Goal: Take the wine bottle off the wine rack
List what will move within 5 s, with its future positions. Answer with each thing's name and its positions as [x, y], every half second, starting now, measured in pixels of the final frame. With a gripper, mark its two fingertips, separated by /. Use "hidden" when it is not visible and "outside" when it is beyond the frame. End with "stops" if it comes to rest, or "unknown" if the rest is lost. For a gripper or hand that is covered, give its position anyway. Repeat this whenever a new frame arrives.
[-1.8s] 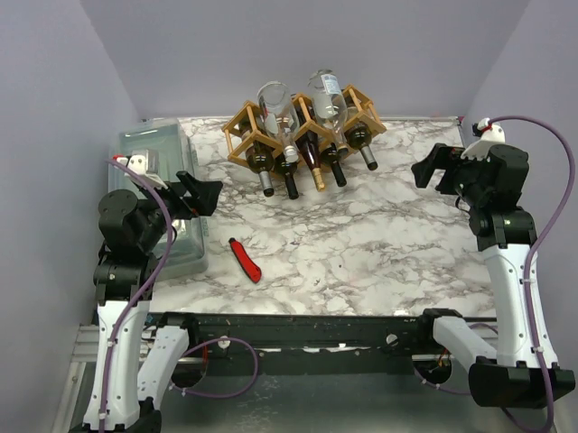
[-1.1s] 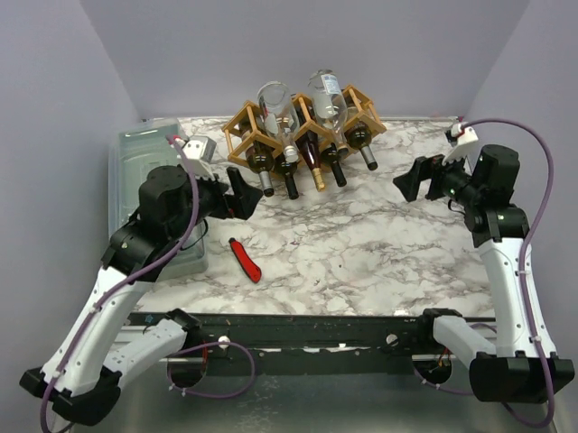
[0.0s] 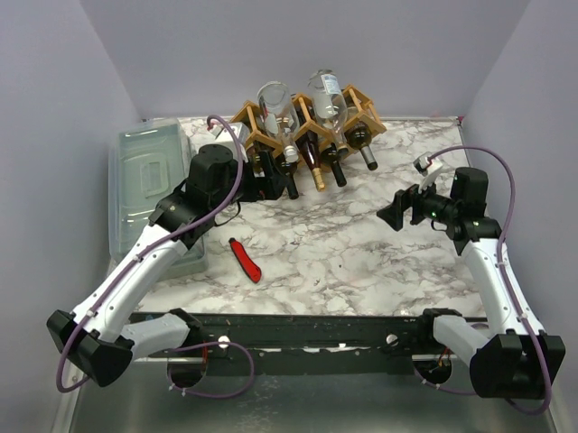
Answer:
robot's left gripper: [256, 180]/[287, 179] [262, 181]/[292, 179] [260, 160]/[292, 155] [247, 162]/[277, 156] [247, 171]/[271, 164] [255, 173]/[274, 168] [258, 177]/[273, 172] stops

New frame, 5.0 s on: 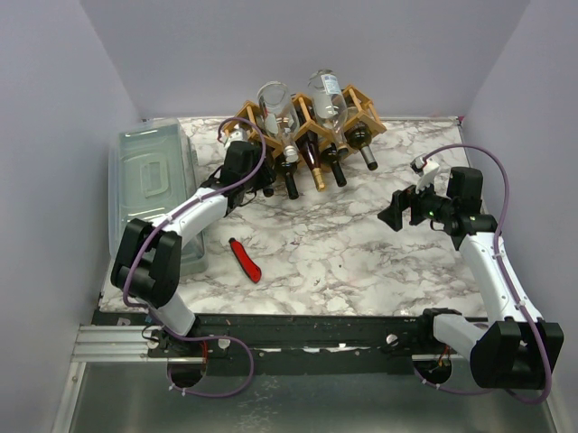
green wine bottle with silver neck: [257, 153] [257, 155] [258, 162] [258, 169] [255, 179] [249, 187] [245, 199] [251, 217] [278, 227] [308, 237] [341, 243]
robot's left gripper: [261, 178]/[273, 173] [261, 178]/[270, 175] [259, 187]/[267, 184] [256, 198]/[265, 195] [251, 214]/[259, 212] [247, 224]/[255, 222] [240, 234]/[249, 232] [243, 255]/[251, 254] [251, 264]/[259, 265] [282, 267]/[290, 270] [310, 265]/[317, 270]
robot's right gripper: [379, 214]/[402, 201] [379, 214]/[402, 201] [380, 214]/[403, 201] [380, 214]/[403, 201] [380, 214]/[403, 201] [380, 214]/[403, 201] [379, 215]/[401, 201] [373, 226]/[390, 207] [374, 250]/[378, 217] [372, 255]/[368, 218] [354, 259]/[343, 223]

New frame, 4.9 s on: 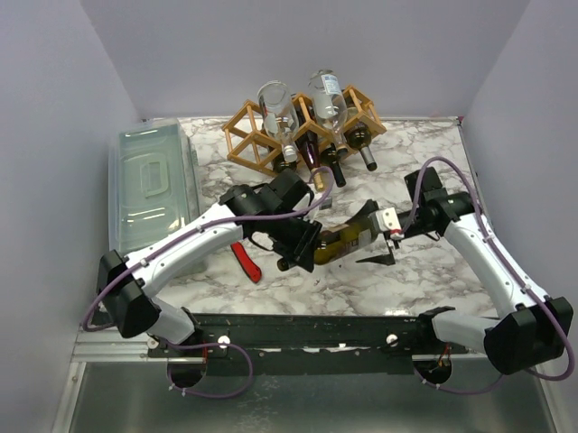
green wine bottle with silver neck: [340, 243] [346, 247] [352, 251] [353, 257] [353, 261] [358, 251] [364, 239] stops
robot's left gripper: [305, 266]/[312, 270] [318, 264]/[325, 268] [320, 265]/[327, 269] [318, 256]/[335, 265] [305, 233]/[324, 248] [280, 217]/[302, 233] [315, 215]/[328, 236] [331, 203]/[347, 223] [339, 202]/[351, 217] [345, 202]/[353, 212] [348, 203]/[352, 208]
robot's right gripper: [357, 260]/[346, 223] [351, 265]/[338, 231] [348, 265]/[338, 237] [350, 274]/[340, 246] [350, 278]/[342, 250] [356, 265]/[352, 239] [355, 255]/[351, 231] stops

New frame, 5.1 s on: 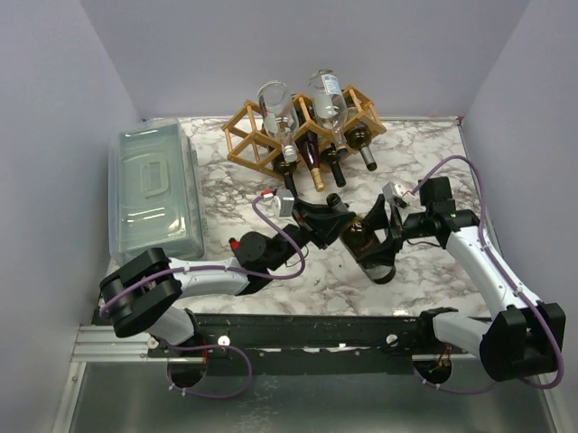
green wine bottle with silver neck: [364, 243] [355, 242] [345, 241] [346, 233] [345, 228] stops
robot's left gripper: [349, 206]/[354, 211] [350, 216]/[355, 221] [351, 210]/[356, 216] [359, 200]/[364, 207] [359, 196]/[364, 202] [356, 197]/[362, 203] [351, 194]/[366, 210] [335, 198]/[356, 223] [305, 210]/[324, 230] [294, 220]/[312, 239] [290, 224]/[309, 243]
robot's right gripper: [357, 259]/[350, 232] [357, 260]/[351, 230] [362, 252]/[357, 222] [362, 245]/[363, 216] [362, 238]/[364, 210] [362, 238]/[364, 210] [362, 238]/[364, 210] [362, 239]/[365, 210] [363, 218]/[365, 185] [351, 214]/[351, 184] [344, 213]/[344, 191]

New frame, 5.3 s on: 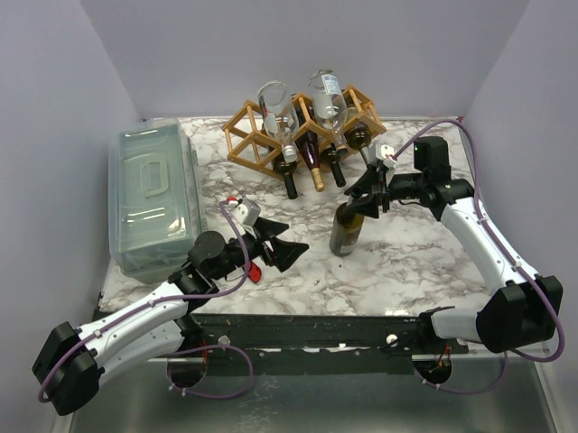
green wine bottle with silver neck: [347, 226] [349, 229] [362, 227] [381, 218] [397, 202] [405, 178] [413, 155] [415, 137] [408, 129] [401, 120] [398, 117]
robot's left gripper: [290, 226]/[308, 245] [289, 227]/[308, 245] [288, 226]/[306, 245] [285, 227]/[303, 243] [283, 227]/[302, 243] [282, 229]/[301, 243] [281, 228]/[300, 242] [280, 227]/[299, 240] [281, 224]/[301, 236] stops
robot's right gripper: [344, 209]/[344, 194] [345, 208]/[345, 199] [356, 207]/[357, 197] [380, 193]/[383, 184] [401, 177]/[407, 170] [415, 153]/[422, 147] [419, 129]/[427, 125] [423, 97]/[431, 95] [408, 86]/[416, 85] [402, 84]/[410, 82] [397, 82]/[414, 77]

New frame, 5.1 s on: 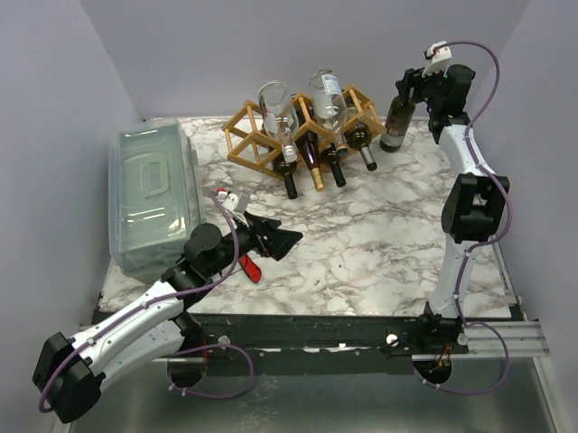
robot's left gripper: [281, 222]/[301, 233] [280, 223]/[299, 233] [280, 224]/[297, 232] [279, 221]/[298, 228] [283, 215]/[303, 219] [284, 205]/[308, 205] [280, 180]/[301, 176] [276, 155]/[298, 141] [274, 153]/[295, 143] [278, 147]/[297, 139] [280, 143]/[297, 136]
robot's right gripper: [395, 83]/[416, 77] [400, 69]/[431, 59] [402, 73]/[434, 59] [384, 141]/[406, 123] [371, 198]/[382, 182] [369, 203]/[379, 187] stops

